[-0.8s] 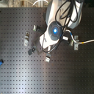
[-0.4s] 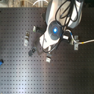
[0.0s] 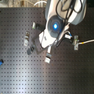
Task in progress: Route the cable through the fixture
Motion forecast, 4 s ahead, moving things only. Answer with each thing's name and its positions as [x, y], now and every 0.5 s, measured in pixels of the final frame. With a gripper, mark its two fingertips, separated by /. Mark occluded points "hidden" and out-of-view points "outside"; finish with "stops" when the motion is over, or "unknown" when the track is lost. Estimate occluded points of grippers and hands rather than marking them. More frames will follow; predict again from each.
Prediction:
white cable with colored tape: [72, 38] [71, 40] [70, 40] [69, 41] [68, 41] [68, 41] [69, 42] [69, 43] [68, 43]
robot's right gripper: [53, 38]/[54, 37] [53, 37]/[54, 37] [52, 37]/[52, 37] [50, 37]/[51, 37] [49, 37]/[50, 37] [49, 37]/[49, 37] [50, 38]/[50, 39] [54, 36]/[55, 37] [54, 30]/[54, 30]

